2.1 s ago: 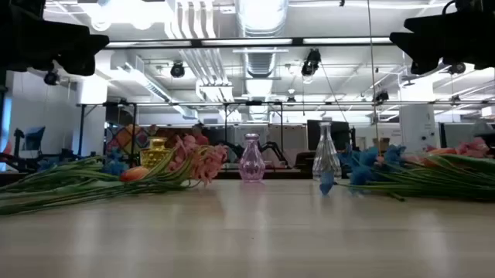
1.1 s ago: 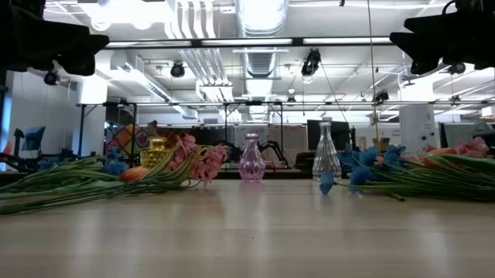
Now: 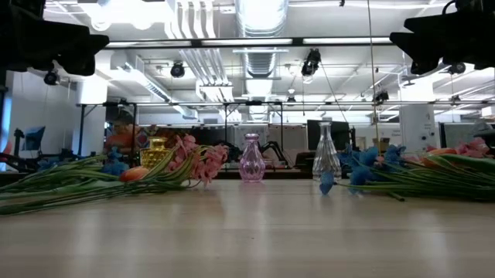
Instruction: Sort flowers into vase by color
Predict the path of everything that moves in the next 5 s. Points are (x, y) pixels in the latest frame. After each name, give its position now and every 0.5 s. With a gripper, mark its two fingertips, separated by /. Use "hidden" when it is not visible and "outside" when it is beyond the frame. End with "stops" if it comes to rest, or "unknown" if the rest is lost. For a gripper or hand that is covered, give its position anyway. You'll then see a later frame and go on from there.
robot's left gripper: (103, 39)/(87, 33) (103, 39)/(87, 33) (106, 39)/(91, 29) (111, 34)/(98, 18) (109, 25)/(94, 7) (131, 24)/(121, 4) (150, 57)/(149, 45) (136, 53)/(127, 46) (142, 61)/(138, 57) (147, 56)/(145, 54) (131, 71)/(128, 59)
robot's right gripper: (400, 38)/(387, 47) (400, 38)/(387, 47) (401, 35)/(387, 45) (401, 50)/(387, 63) (404, 17)/(388, 35) (368, 22)/(362, 39) (343, 41)/(346, 55) (336, 71)/(346, 81) (342, 86)/(353, 96) (379, 108)/(389, 115) (380, 103)/(394, 115)

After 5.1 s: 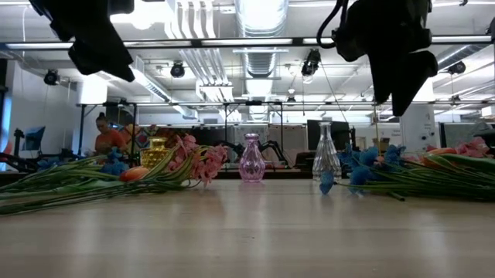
orange tulip: (466, 163) (466, 163) (466, 163) (466, 163) (462, 165) (459, 166) (442, 137) (424, 102) (331, 55) (258, 20) (261, 36)
robot's left gripper: (132, 78)/(129, 65) (139, 81)/(137, 68) (137, 85)/(135, 73) (137, 85)/(135, 73) (137, 85)/(135, 73) (137, 85)/(134, 73) (136, 85)/(134, 73) (137, 85)/(134, 73) (153, 72)/(151, 60) (157, 44)/(154, 27) (144, 18)/outside
robot's right gripper: (384, 100)/(400, 114) (480, 92)/(490, 100) outside outside outside (493, 169)/(493, 168) (472, 134)/(472, 134) (411, 101)/(411, 101) outside outside (262, 14)/(262, 14)

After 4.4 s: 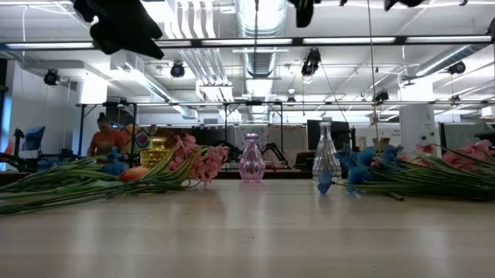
orange tulip: (257, 17) (261, 33) (265, 49) (264, 62) (259, 73) (257, 79) (257, 82) (259, 91) (261, 98) stops
robot's left gripper: (160, 53)/(157, 36) (144, 18)/outside (144, 19)/outside (144, 19)/outside (145, 21)/outside (145, 22)/(139, 2) (145, 22)/(139, 2) (145, 22)/(139, 2) (144, 23)/(139, 3) (145, 25)/(142, 5) (121, 49)/(119, 22)
robot's right gripper: outside (258, 11)/(258, 11) (270, 27)/(270, 27) (267, 38)/(267, 38) (260, 54)/(260, 54) (257, 63)/(258, 63) (257, 65)/(258, 65) (255, 72)/(262, 76) (266, 71)/(275, 77) (286, 68)/(295, 75) (305, 59)/(312, 72)

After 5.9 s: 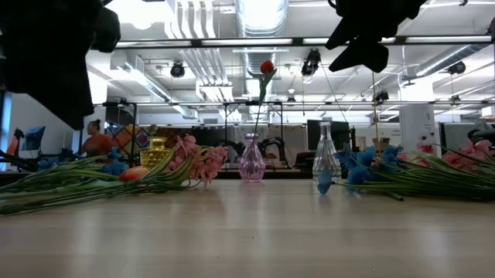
blue flower bunch: (68, 171) (68, 171) (68, 171) (68, 171) (68, 171) (79, 164) (104, 127) (143, 14) hidden (183, 15) (172, 44)
robot's left gripper: (78, 126)/(85, 115) (68, 152)/(77, 147) (22, 158)/(34, 159) (10, 171)/(20, 175) (9, 186)/(17, 189) (12, 189)/(12, 189) (65, 134)/(65, 134) (137, 19)/(137, 19) outside (183, 7)/(183, 7) (164, 67)/(164, 67)
robot's right gripper: (327, 49)/(330, 68) (328, 49)/(330, 68) (328, 49)/(330, 68) (329, 52)/(331, 70) (330, 53)/(331, 71) (330, 53)/(331, 71) (330, 53)/(331, 71) (330, 53)/(331, 71) (328, 51)/(329, 69) (322, 43)/(322, 62) (319, 40)/(320, 59)

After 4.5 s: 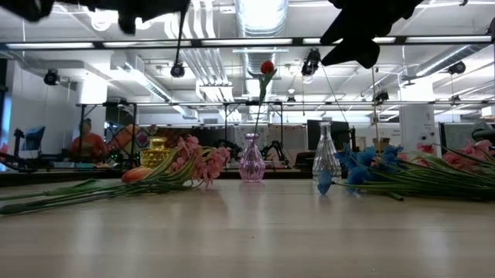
blue flower bunch: (183, 15) (172, 44) (170, 57) (170, 66) (171, 73) (172, 78) (172, 98) (174, 107) stops
robot's left gripper: (183, 7)/(183, 7) (164, 67)/(164, 67) (162, 79)/(162, 79) (162, 87)/(162, 87) (164, 96)/(164, 96) (165, 105)/(166, 105) (162, 106)/(169, 105) (160, 112)/(171, 111) (158, 110)/(170, 110) (153, 101)/(165, 100) (166, 55)/(171, 48)

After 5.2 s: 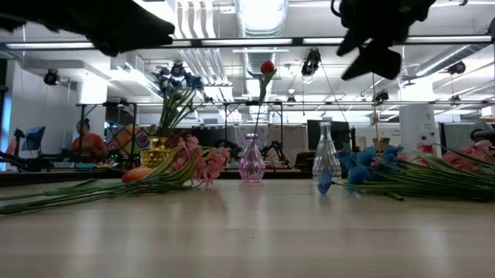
pink flower bunch: (453, 161) (453, 161) (453, 161) (453, 161) (453, 161) (450, 160) (431, 152) (412, 145) (392, 131) (362, 91) (337, 62)
blue flower bunch: (398, 175) (398, 175) (398, 175) (398, 175) (398, 175) (397, 175) (395, 175) (392, 176) (390, 177) (380, 177) (345, 178)
pink flower bunch: (480, 160) (480, 160) (480, 160) (480, 160) (480, 160) (479, 160) (476, 161) (474, 163) (470, 164) (464, 166) (460, 170)
robot's left gripper: (170, 38)/(172, 30) (118, 80)/(115, 75) (98, 96)/(89, 97) (109, 91)/(101, 94) (106, 92)/(101, 93) (103, 96)/(96, 98) (102, 99)/(95, 102) (104, 97)/(98, 100) (105, 97)/(100, 100) (107, 96)/(101, 99) (109, 95)/(104, 97)
robot's right gripper: (340, 56)/(345, 77) (406, 86)/(415, 103) (490, 95)/outside (484, 112)/outside (476, 159)/(482, 158) (461, 175)/(468, 170) (458, 188)/(463, 185) (452, 178)/(452, 178) (407, 123)/(407, 123) (352, 77)/(353, 77) (330, 45)/(330, 45)

